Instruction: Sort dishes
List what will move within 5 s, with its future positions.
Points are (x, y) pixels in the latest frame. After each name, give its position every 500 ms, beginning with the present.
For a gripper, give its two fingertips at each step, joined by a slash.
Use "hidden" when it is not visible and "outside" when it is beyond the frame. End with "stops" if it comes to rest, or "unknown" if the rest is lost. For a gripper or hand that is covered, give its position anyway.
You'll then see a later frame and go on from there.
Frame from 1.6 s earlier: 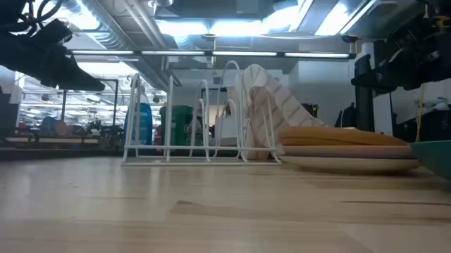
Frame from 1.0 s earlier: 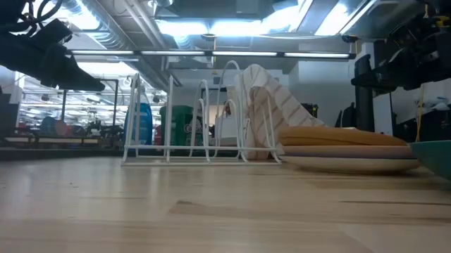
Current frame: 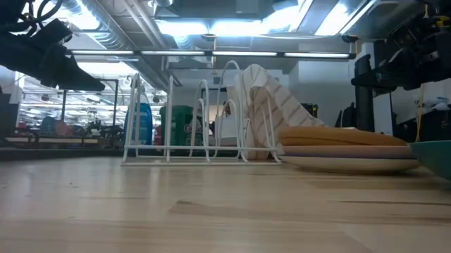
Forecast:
robot's right gripper: (357, 79)/(354, 81) (356, 78)/(353, 79) (362, 50)/(358, 57) (375, 29)/(370, 38) (356, 5)/(350, 14) (325, 51)/(322, 58) (329, 66)/(320, 84) (439, 83)/(421, 105) outside outside outside

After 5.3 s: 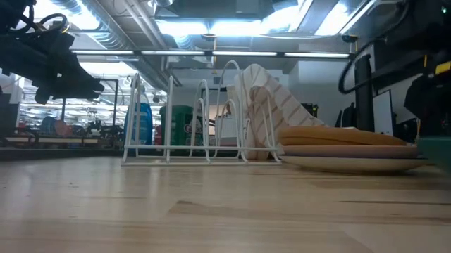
green plate: (439, 152) (425, 62) (417, 7) (416, 5) (416, 2) (415, 5) (396, 9) (381, 11) (366, 12) (348, 13) (338, 13)
robot's left gripper: (99, 96)/(104, 90) (104, 88)/(108, 81) (114, 12)/outside outside outside outside outside outside outside outside outside
robot's right gripper: outside outside (366, 19)/(366, 19) (311, 2)/(311, 2) outside outside (424, 27)/(424, 27) (428, 27)/(428, 28) (430, 27)/(430, 27) (425, 26)/(425, 26) (413, 31)/(414, 33)

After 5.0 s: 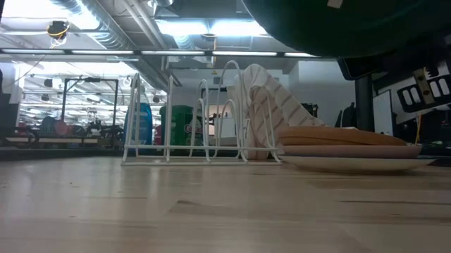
green plate: (338, 13) (331, 17) (331, 22) (326, 22) (313, 24) (283, 20) (249, 13) (216, 13) (225, 25) (236, 49) (240, 82)
robot's left gripper: outside outside outside outside outside outside outside outside outside (234, 8)/(234, 7) (245, 43)/(246, 41)
robot's right gripper: (413, 31)/(414, 33) (389, 45)/(391, 54) (405, 60)/(408, 69) (390, 58)/(393, 67) (381, 78)/(384, 86) (353, 62)/(356, 70) (374, 76)/(378, 84) (339, 43)/(336, 50) (313, 49)/(311, 52) stops

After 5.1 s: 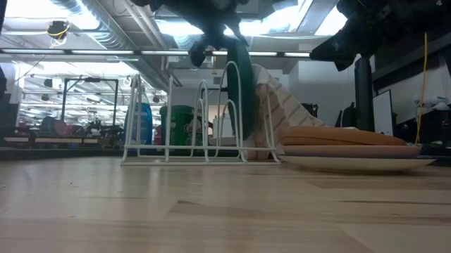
green plate: (241, 89) (245, 101) (243, 110) stops
orange plate: (342, 139) (342, 139) (342, 139) (342, 139) (342, 139) (342, 139) (342, 139) (341, 141) (346, 146) (347, 147) (344, 146)
robot's left gripper: (246, 47)/(247, 45) (243, 51)/(251, 44) (244, 48)/(253, 42) (277, 19)/(282, 12) (296, 71)/(297, 72) (296, 115)/(294, 123) (300, 115)/(298, 124) (291, 128)/(286, 137) (283, 139)/(277, 148) (297, 122)/(293, 130) (297, 122)/(293, 130)
robot's right gripper: (314, 50)/(312, 53) (315, 52)/(313, 55) (325, 72)/(323, 74) (343, 65)/(339, 69) (342, 64)/(338, 68) (342, 64)/(338, 67) (342, 64)/(338, 68) (342, 64)/(338, 68) (342, 64)/(338, 68) (341, 120)/(340, 122) (328, 157)/(327, 159)

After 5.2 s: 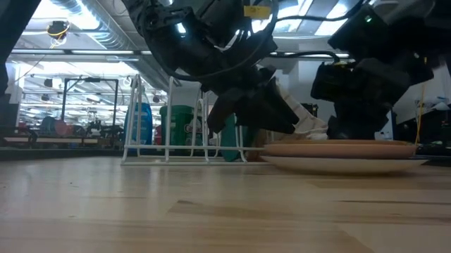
orange plate: (341, 145) (348, 145) (347, 145) (343, 145) (334, 144) (322, 143) (318, 136) (314, 130) (312, 127) stops
pink plate: (340, 152) (349, 152) (347, 152) (344, 152) (335, 151) (322, 150) (318, 143) (314, 138) stops
white and blue plate: (345, 164) (351, 166) (351, 166) (350, 166) (346, 166) (333, 167) (330, 167) (329, 167) (324, 166) (318, 166) (318, 166)
robot's left gripper: (296, 123)/(292, 131) (302, 122)/(296, 130) (289, 138)/(280, 147) (289, 138)/(280, 147) (290, 137)/(281, 146) (278, 152)/(266, 160) (278, 154)/(275, 155) (291, 133)/(289, 133) (287, 137)/(286, 137) stops
robot's right gripper: (328, 158)/(326, 161) (332, 155)/(331, 158) (322, 134)/(320, 138) (342, 139)/(341, 141) (341, 165)/(340, 166) (328, 163)/(327, 165) (325, 157)/(324, 160) (324, 149)/(322, 152) (381, 84)/(373, 91) (398, 69)/(387, 78) (361, 1)/(351, 11)

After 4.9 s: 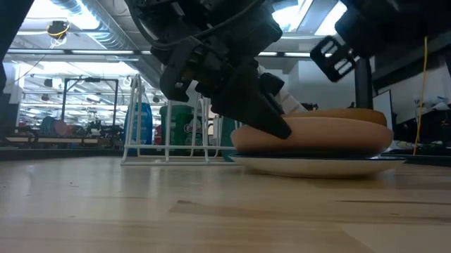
orange plate: (314, 125) (314, 125) (314, 125) (314, 125) (317, 124) (322, 122) (324, 121) (323, 120) (321, 120) (319, 118) (314, 115)
pink plate: (312, 136) (312, 136) (312, 136) (312, 136) (314, 136) (318, 135) (319, 137) (317, 144) (314, 152) stops
robot's left gripper: (287, 136)/(286, 136) (287, 136)/(286, 136) (287, 136)/(286, 136) (287, 136)/(286, 136) (287, 137)/(285, 137) (287, 136)/(285, 136) (289, 138)/(282, 137) (293, 136)/(283, 134) (297, 135)/(289, 138) (296, 135)/(295, 136) (305, 105)/(305, 105)
robot's right gripper: (364, 6)/(354, 16) (332, 31)/(326, 39) (338, 58)/(327, 71) (396, 98)/(356, 107) (395, 137)/(366, 139) (398, 136)/(389, 136) (395, 110)/(387, 112) (394, 107)/(391, 108) (379, 97)/(376, 98) (371, 84)/(365, 86) (353, 34)/(334, 50)

